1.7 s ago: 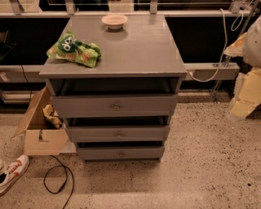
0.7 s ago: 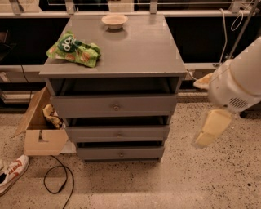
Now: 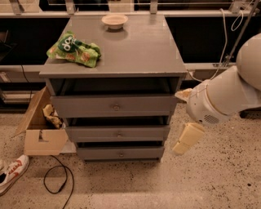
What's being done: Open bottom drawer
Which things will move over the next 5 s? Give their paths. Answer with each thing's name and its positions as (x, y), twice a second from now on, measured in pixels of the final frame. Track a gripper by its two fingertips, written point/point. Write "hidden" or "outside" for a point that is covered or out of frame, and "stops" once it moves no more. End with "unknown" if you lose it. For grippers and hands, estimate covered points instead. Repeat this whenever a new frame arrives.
robot gripper: (175, 95)/(174, 153) (170, 100)/(167, 156) (159, 109)/(154, 162) (145, 121)/(139, 169) (131, 133)/(123, 176) (130, 135)/(123, 177) (126, 141)/(124, 181) (125, 146)/(125, 182) (124, 149)/(124, 183) (125, 150)/(126, 182) (132, 148)/(133, 179)

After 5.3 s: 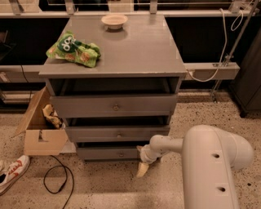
robot gripper: (137, 147)/(138, 177) (140, 146)/(141, 175) (139, 145)/(141, 174) (139, 145)/(140, 174) (138, 146)/(141, 174) (138, 145)/(140, 172) (139, 144)/(141, 171) (137, 144)/(138, 165) (136, 145)/(135, 158) (135, 148)/(135, 159) (134, 151)/(134, 160)

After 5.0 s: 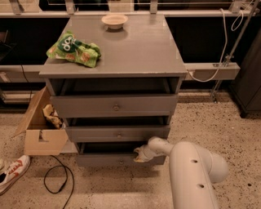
grey drawer with knob: (120, 155) (120, 155) (120, 156) (120, 156) (120, 156) (120, 156) (120, 158) (120, 162) (120, 164) stops
robot gripper: (134, 151)/(134, 160) (134, 151)/(134, 160) (134, 148)/(136, 166) (135, 145)/(137, 172) (135, 145)/(138, 173) (136, 150)/(137, 176) (136, 156)/(137, 171) (136, 164)/(137, 175) (137, 168)/(138, 179) (138, 171)/(138, 182) (137, 171)/(137, 182)

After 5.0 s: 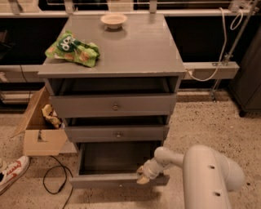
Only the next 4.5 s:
grey drawer with knob: (120, 165) (120, 165) (120, 165) (120, 166) (120, 167) (120, 167) (120, 168) (120, 169) stops
robot gripper: (137, 171)/(137, 182) (138, 171)/(138, 182) (138, 171)/(138, 182) (138, 172)/(139, 186) (139, 171)/(144, 198) (140, 170)/(144, 197) (140, 176)/(141, 191) (141, 177)/(144, 194) (143, 179)/(146, 197) (144, 180)/(148, 199)

